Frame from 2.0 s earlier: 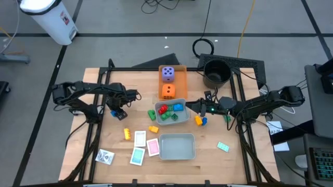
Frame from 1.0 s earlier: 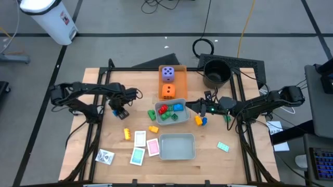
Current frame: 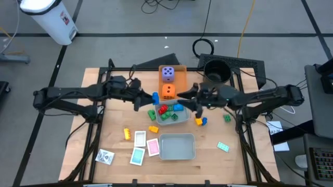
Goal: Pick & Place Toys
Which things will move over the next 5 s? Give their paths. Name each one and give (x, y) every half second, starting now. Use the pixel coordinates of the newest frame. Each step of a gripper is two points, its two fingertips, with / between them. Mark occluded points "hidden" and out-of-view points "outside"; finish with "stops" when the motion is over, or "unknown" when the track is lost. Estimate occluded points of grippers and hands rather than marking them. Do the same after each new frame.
blue toy block: (156, 98) (164, 113) (165, 112) (165, 114) (165, 115) (166, 115) (166, 115) (166, 114) (170, 114) (175, 110) (176, 109)
robot's left gripper: (155, 99)/(155, 102) (165, 112)/(165, 115) (164, 111)/(165, 115) (164, 113)/(165, 116) (165, 114)/(166, 117) (165, 113)/(166, 117) (165, 115)/(166, 119) (166, 113)/(166, 119) (157, 101)/(157, 106) (152, 94)/(152, 99) (153, 95)/(153, 99)
robot's right gripper: (177, 101)/(177, 95) (166, 106)/(166, 100) (164, 111)/(164, 106) (164, 110)/(164, 107) (165, 112)/(165, 109) (165, 114)/(165, 111) (165, 114)/(165, 111) (165, 113)/(165, 111) (168, 114)/(168, 111) (173, 108)/(175, 105) (175, 108)/(177, 105)

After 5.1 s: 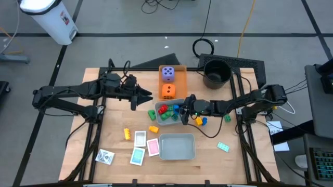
robot's left gripper: (153, 94)/(153, 98) (153, 94)/(153, 98) (152, 94)/(153, 98) (152, 94)/(153, 98) (152, 94)/(153, 98) (152, 97)/(153, 102) (143, 119)/(144, 123) (130, 131)/(135, 134) (124, 137)/(131, 138) (122, 140)/(128, 141) (127, 135)/(133, 136)
robot's right gripper: (174, 109)/(176, 106) (167, 110)/(168, 107) (168, 106)/(170, 103) (168, 105)/(170, 101) (169, 105)/(171, 101) (168, 104)/(170, 99) (168, 104)/(170, 99) (168, 112)/(169, 107) stops

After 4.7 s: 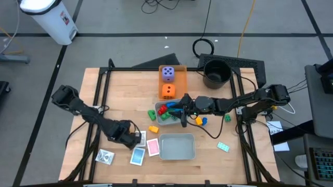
long yellow toy block: hidden hidden hidden hidden hidden hidden hidden (145, 117) (154, 116) (160, 117) (166, 120)
robot's left gripper: (125, 139)/(131, 140) (126, 133)/(132, 134) (121, 131)/(128, 132) (121, 130)/(127, 131) (121, 130)/(127, 131) (122, 130)/(125, 131) (124, 129)/(127, 130) (140, 123)/(141, 124) (152, 120)/(153, 120) (164, 122)/(165, 123) (164, 123)/(165, 124)
robot's right gripper: (168, 113)/(169, 108) (168, 113)/(169, 108) (168, 112)/(170, 107) (168, 112)/(170, 107) (168, 112)/(170, 107) (168, 112)/(170, 107) (167, 111)/(168, 106) (163, 122)/(162, 113) (165, 124)/(162, 112) (166, 126)/(163, 115) (167, 125)/(164, 115)

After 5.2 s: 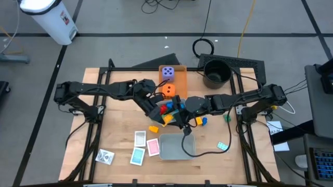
long yellow toy block: (167, 120) (167, 121) (167, 121) (170, 119) (173, 115) (175, 112) (174, 112) (172, 112) (170, 112) stops
robot's left gripper: (163, 123)/(164, 124) (164, 123)/(165, 123) (165, 118)/(167, 120) (166, 106)/(167, 108) (170, 95)/(170, 99) (170, 106)/(170, 111) stops
robot's right gripper: (167, 124)/(164, 116) (168, 123)/(166, 118) (168, 123)/(166, 118) (171, 123)/(170, 117) (173, 117)/(173, 111) (175, 114)/(175, 110) (173, 114)/(174, 109) (172, 114)/(173, 110) (169, 113)/(169, 108) stops

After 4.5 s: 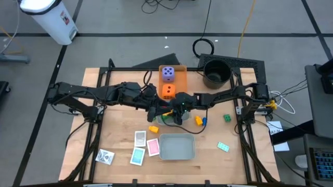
robot's left gripper: (170, 105)/(171, 111) (170, 105)/(171, 111) (170, 106)/(171, 112) (163, 110)/(164, 115) (144, 127)/(146, 134) (113, 142)/(114, 150) (103, 152)/(102, 161) (104, 153)/(102, 161) (106, 155)/(101, 169) (106, 151)/(103, 166) (107, 144)/(106, 159)
robot's right gripper: (167, 114)/(167, 110) (167, 114)/(167, 110) (167, 115)/(167, 109) (165, 112)/(166, 106) (160, 116)/(160, 110) (165, 131)/(165, 123) (167, 133)/(168, 125) stops

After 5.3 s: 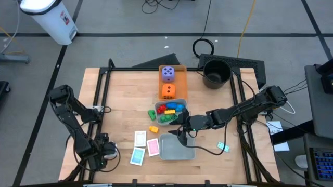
silver playing card pack: (109, 153) (109, 154) (111, 153) (113, 152) (118, 148) (136, 131) (152, 118) (158, 117) (163, 116) (166, 115) (166, 115)
robot's left gripper: (108, 144)/(107, 158) (109, 146)/(108, 160) (108, 148)/(108, 162) (108, 150)/(108, 160) (118, 146)/(120, 156) (136, 129)/(137, 139) (150, 113)/(150, 125) (158, 108)/(159, 120) (159, 111)/(159, 123) stops
robot's right gripper: (168, 132)/(169, 124) (168, 132)/(169, 125) (168, 132)/(169, 125) (168, 132)/(169, 125) (164, 129)/(164, 121) (161, 121)/(162, 118) (162, 117)/(164, 116) (163, 116)/(166, 115) (164, 114)/(166, 113) stops

